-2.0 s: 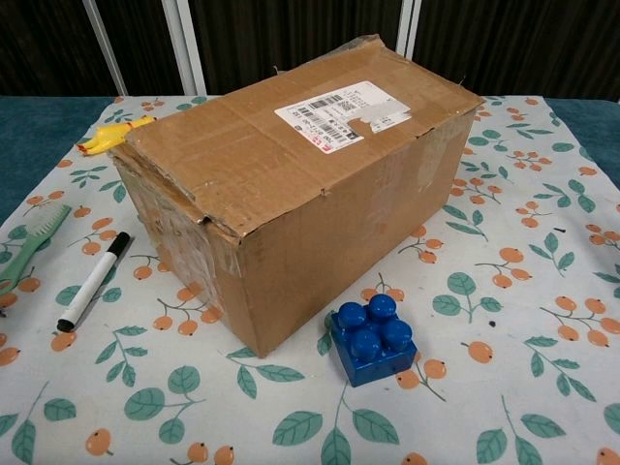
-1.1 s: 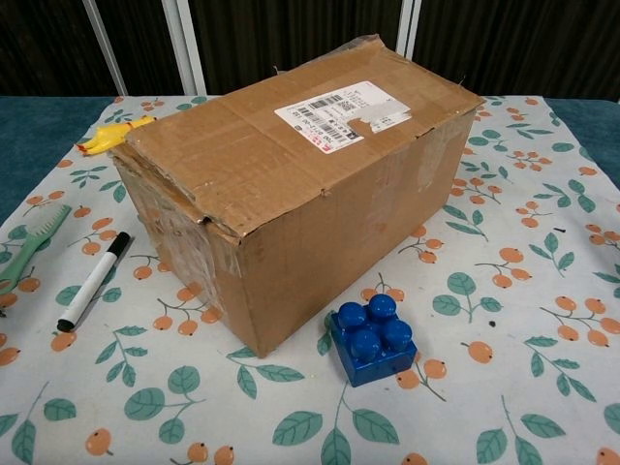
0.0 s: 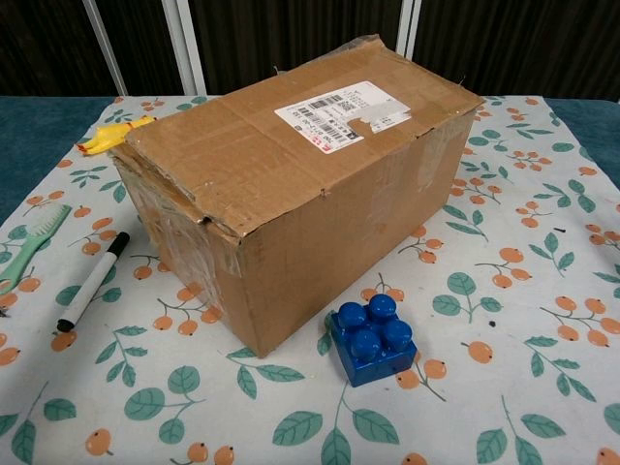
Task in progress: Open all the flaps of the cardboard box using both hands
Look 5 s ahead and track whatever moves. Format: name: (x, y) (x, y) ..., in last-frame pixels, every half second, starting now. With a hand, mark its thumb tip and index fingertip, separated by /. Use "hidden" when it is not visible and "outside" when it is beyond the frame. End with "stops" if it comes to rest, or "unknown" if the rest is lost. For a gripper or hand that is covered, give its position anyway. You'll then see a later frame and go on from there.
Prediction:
brown cardboard box: (295, 186) (295, 186) (295, 186) (295, 186) (295, 186) (295, 182) (298, 177) (308, 178) (310, 180) (313, 188) (319, 210)
left robot hand: outside (19, 2)/(95, 35) (87, 14)/(155, 32) (128, 46)/(192, 65) (153, 52)/(215, 68) (174, 17)/(237, 33) (199, 0)/(262, 2) (232, 0)/(295, 0) outside outside outside

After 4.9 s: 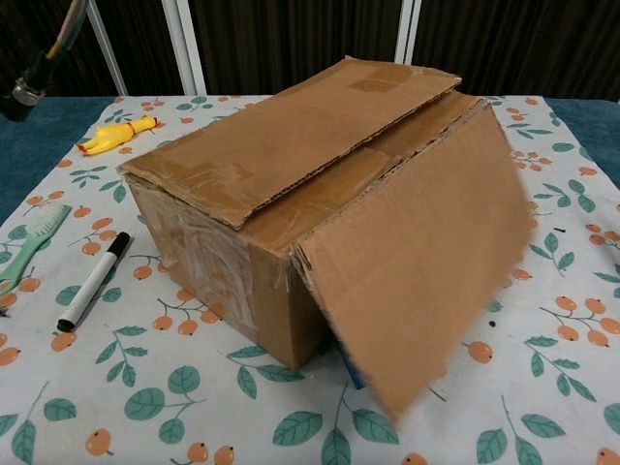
right robot hand: outside outside outside outside outside (556, 148)/(512, 20) (499, 151)/(455, 25) (465, 140)/(423, 10) (447, 134)/(406, 3) (435, 129)/(396, 0) (426, 126)/(387, 0)

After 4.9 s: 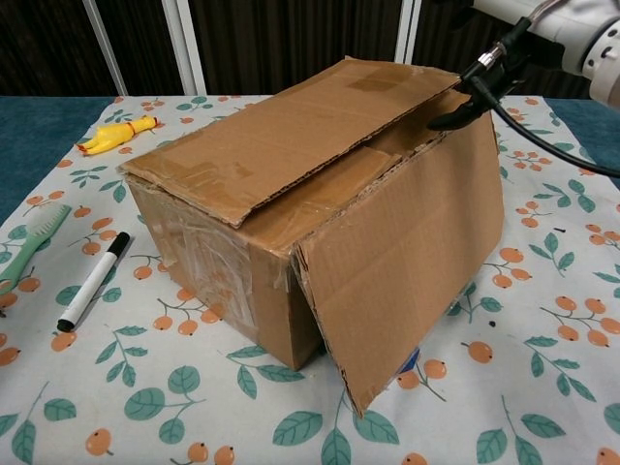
brown cardboard box: (315, 210) (315, 210) (315, 210) (315, 210) (315, 208) (313, 203) (309, 197) (305, 191) (302, 190) stops
right robot hand: (428, 125)/(389, 0) (416, 128)/(378, 0) (394, 131)/(357, 0) (373, 122)/(338, 0) (364, 91)/(330, 0) (352, 56)/(322, 0) (330, 26)/(303, 0) (310, 2)/(286, 0) outside outside outside

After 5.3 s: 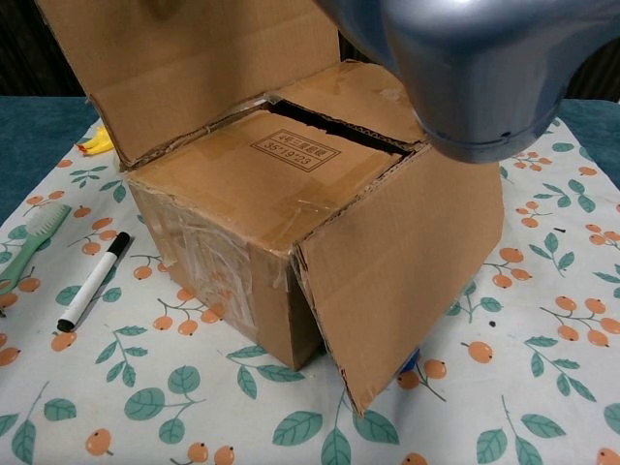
brown cardboard box: (298, 189) (299, 195) (312, 210) stops
left robot hand: outside outside outside outside outside outside outside (106, 41)/(169, 48) (202, 10)/(259, 45) (259, 23)/(302, 65) (281, 49)/(320, 96)

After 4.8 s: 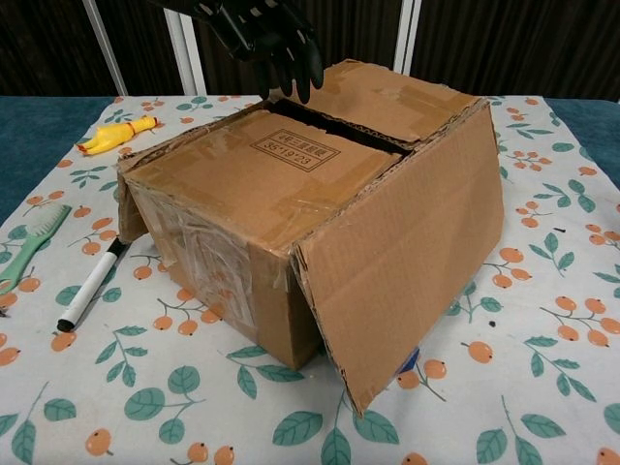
left robot hand: (278, 41)/(318, 87) (287, 66)/(324, 112) (294, 83)/(329, 132) (297, 91)/(332, 135) (296, 106)/(329, 149) (290, 114)/(322, 154) (282, 124)/(320, 146) (288, 113)/(324, 139) (287, 92)/(322, 124) (286, 67)/(324, 103) (280, 40)/(322, 82)

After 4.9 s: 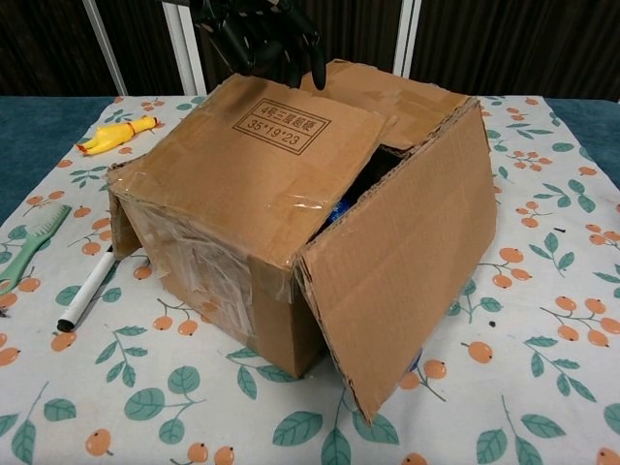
brown cardboard box: (306, 212) (304, 211) (302, 207) (299, 204) (293, 201) (285, 203) (289, 218) (293, 240) stops
left robot hand: (279, 47)/(320, 89) (283, 10)/(332, 54) (274, 4)/(332, 38) (266, 0)/(331, 24) outside outside (70, 66)/(188, 83) (44, 163)/(138, 196) (107, 32)/(188, 82) outside outside

